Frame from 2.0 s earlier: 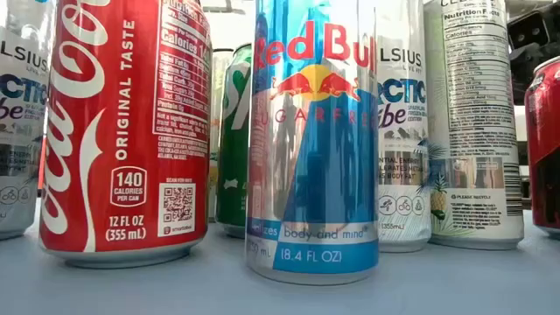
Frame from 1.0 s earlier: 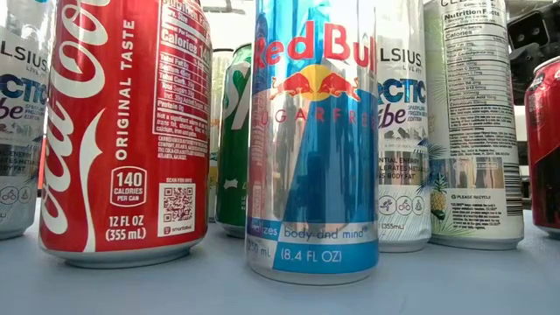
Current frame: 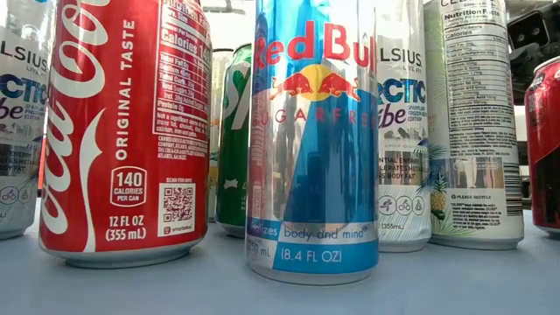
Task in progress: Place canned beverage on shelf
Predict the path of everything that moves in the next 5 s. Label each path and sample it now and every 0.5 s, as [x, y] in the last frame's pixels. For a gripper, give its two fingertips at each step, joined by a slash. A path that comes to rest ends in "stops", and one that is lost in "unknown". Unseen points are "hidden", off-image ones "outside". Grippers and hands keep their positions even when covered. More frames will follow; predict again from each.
robot's left gripper: [136, 78]/[136, 78] [152, 85]/[152, 85] [153, 93]/[153, 93] [153, 92]/[153, 92] [153, 91]/[153, 91] [155, 83]/[155, 83] outside outside outside outside outside
robot's right gripper: [464, 81]/[464, 81] [458, 84]/[458, 84] [458, 83]/[458, 83] [457, 69]/[457, 69] [465, 10]/[465, 10] [466, 6]/[466, 6] [458, 1]/[458, 1] [451, 12]/[451, 12] outside outside outside/[443, 4]

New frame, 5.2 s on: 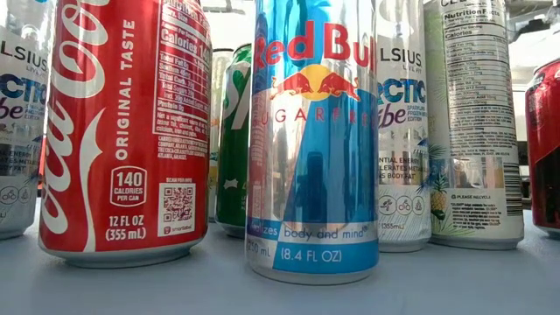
robot's left gripper: outside outside [255, 28]/outside outside outside outside outside outside outside stops
robot's right gripper: outside/[434, 16] [424, 11]/[419, 36] [421, 17]/[417, 42] [414, 34]/[409, 52] [416, 27]/[407, 46] [437, 5]/[413, 29] [450, 51]/[425, 69] [476, 84]/[443, 96] [474, 89]/[433, 102] [468, 98]/[429, 109] [466, 99]/[436, 110]

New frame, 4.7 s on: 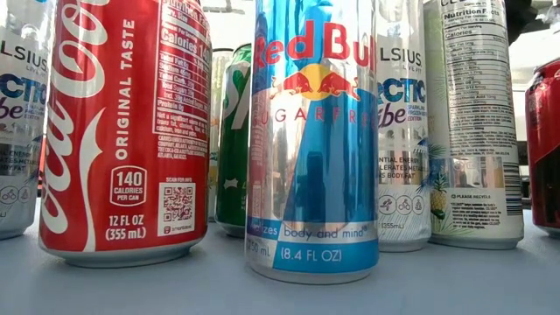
robot's right gripper: [468, 98]/[434, 109] [466, 86]/[440, 100] [383, 40]/[378, 52] [309, 67]/[315, 71] [282, 110]/[290, 112] [273, 136]/[281, 136] [274, 140]/[283, 140] [270, 138]/[279, 138] [265, 135]/[275, 136] stops

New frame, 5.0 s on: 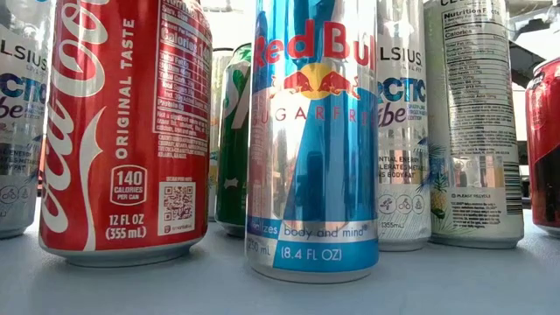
robot's right gripper: [264, 133]/[274, 134] [263, 132]/[273, 133] [276, 110]/[285, 112] [279, 134]/[289, 135] [278, 132]/[289, 133] [279, 142]/[288, 142] [277, 143]/[287, 143] [284, 142]/[292, 143] [281, 114]/[289, 114] [270, 117]/[281, 119] [268, 118]/[280, 120]

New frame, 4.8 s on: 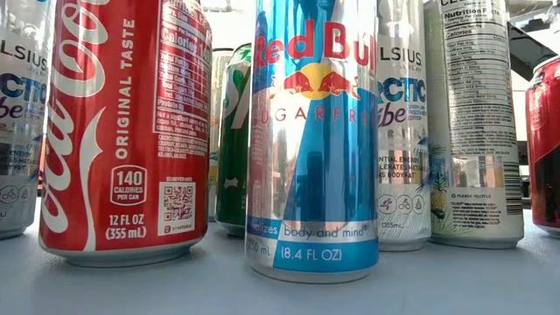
robot's right gripper: [266, 113]/[277, 113] [265, 125]/[276, 127] [269, 145]/[281, 145] [269, 143]/[278, 143] [259, 134]/[268, 135] [259, 141]/[267, 141] [259, 141]/[266, 141] [259, 141]/[267, 141] [258, 141]/[268, 141] [270, 123]/[278, 125] [324, 5]/[318, 25]

